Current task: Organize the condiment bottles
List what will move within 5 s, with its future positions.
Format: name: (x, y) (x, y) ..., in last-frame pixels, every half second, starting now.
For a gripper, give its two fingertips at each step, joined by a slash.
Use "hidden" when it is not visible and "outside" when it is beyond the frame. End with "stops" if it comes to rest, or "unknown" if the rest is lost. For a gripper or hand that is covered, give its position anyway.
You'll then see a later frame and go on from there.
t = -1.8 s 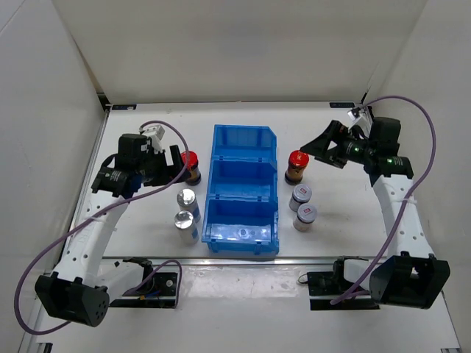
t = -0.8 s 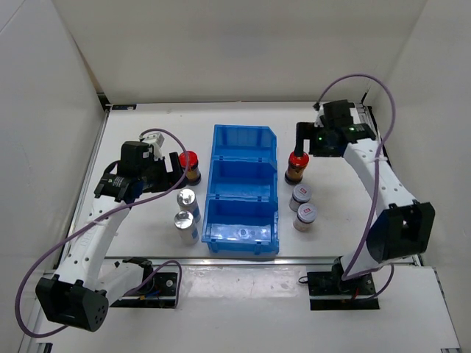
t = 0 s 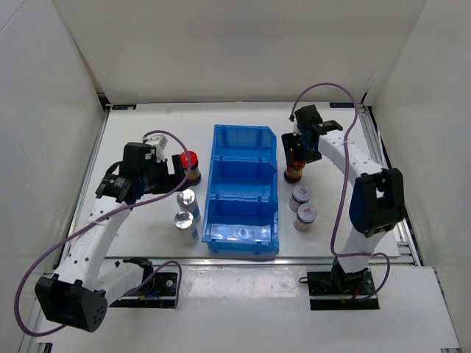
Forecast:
red-lidded sauce jar: (295, 166) (284, 124) (252, 140) (257, 145) stops
red-lidded sauce jar: (190, 168) (190, 168) (190, 168) (190, 168) (190, 168) (190, 168) (189, 168) (185, 139) (220, 129) (225, 144) (227, 145)
robot's left gripper: (166, 186)/(189, 183) (166, 186)/(189, 184) (164, 187)/(187, 185) (166, 185)/(189, 180) (168, 167)/(191, 163) (175, 162)/(198, 160) (180, 159)/(198, 157) (172, 121)/(191, 117) (215, 120)/(235, 120) (218, 136)/(235, 136) (220, 133)/(242, 133)
robot's right gripper: (289, 165)/(306, 162) (278, 122)/(297, 117) (245, 144)/(261, 138) (250, 150)/(268, 143) (264, 126)/(291, 121) (280, 153)/(305, 151) (293, 156)/(318, 155) (298, 163)/(323, 164) (299, 172)/(324, 173) (302, 176)/(327, 178) (302, 185)/(327, 187)

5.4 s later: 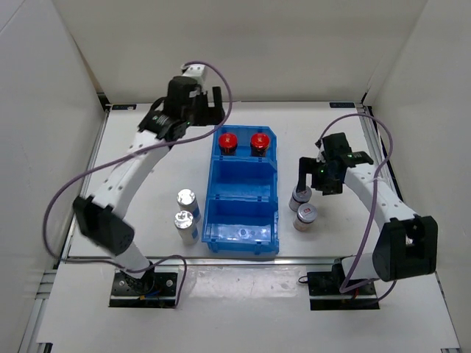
short white-lidded jar: (300, 197) (300, 197) (293, 173) (273, 173) (259, 183) stops
short white-lidded jar: (305, 217) (305, 217) (305, 217) (305, 217) (305, 217) (305, 217) (305, 217) (305, 216) (306, 215) hidden (229, 181)
robot's left gripper: (199, 114)/(224, 114) (172, 154)/(198, 155) (171, 155)/(197, 155) (170, 159)/(196, 159) (167, 161)/(194, 160) (167, 162)/(193, 161) (168, 167)/(194, 167) (168, 168)/(194, 168) (166, 169)/(192, 168) (162, 171)/(189, 171) (158, 183)/(186, 185)
robot's right gripper: (297, 191)/(322, 193) (292, 195)/(312, 194) (295, 177)/(313, 175) (256, 175)/(273, 171) (249, 187)/(268, 180) (270, 170)/(297, 165) (292, 218)/(319, 216) (293, 218)/(318, 217) (301, 208)/(320, 208) (240, 166)/(257, 157) (224, 187)/(238, 177)

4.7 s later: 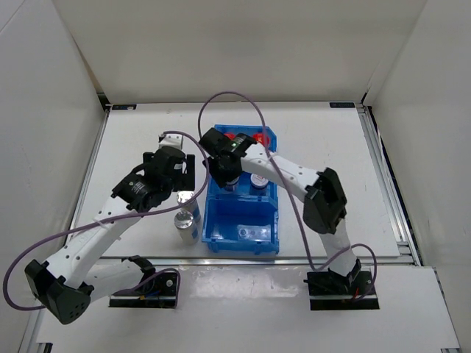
tall silver-capped shaker: (188, 205) (188, 205) (188, 205) (188, 205) (188, 205) (192, 205) (229, 207) (256, 215) (258, 219) stops
robot's left gripper: (161, 176)/(189, 177) (156, 191)/(183, 195) (167, 188)/(193, 193) (180, 192)/(205, 199) (181, 195)/(204, 201) (172, 195)/(190, 197) (212, 157)/(230, 166) (250, 198)/(262, 212) (255, 200)/(270, 221) (218, 163)/(243, 179) (174, 199)/(200, 200)
robot's right gripper: (224, 183)/(239, 173) (218, 185)/(238, 171) (219, 173)/(240, 159) (254, 150)/(281, 140) (270, 152)/(298, 146) (281, 153)/(309, 148) (291, 160)/(320, 156) (303, 169)/(332, 168) (306, 177)/(335, 175) (301, 181)/(329, 178) (294, 180)/(322, 177)

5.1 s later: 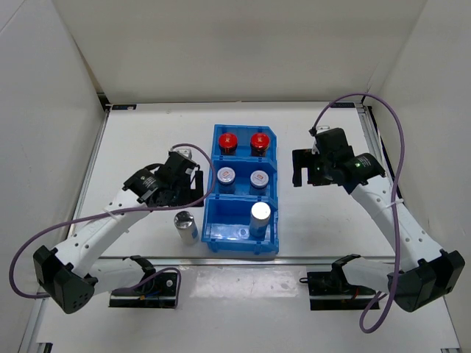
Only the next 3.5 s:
tall silver-capped shaker: (186, 227) (186, 227) (183, 204) (227, 199) (222, 214) stops
robot's left gripper: (173, 201)/(200, 201) (176, 221)/(197, 219) (171, 191)/(190, 187) (220, 192)/(238, 195) (215, 208)/(233, 213) (214, 209)/(236, 217) (199, 164)/(227, 171) (131, 174)/(159, 167)
robot's right gripper: (294, 180)/(322, 178) (290, 186)/(316, 184) (288, 190)/(314, 188) (292, 189)/(319, 187) (297, 191)/(324, 190) (297, 192)/(324, 191) (293, 198)/(319, 198) (292, 187)/(318, 188)

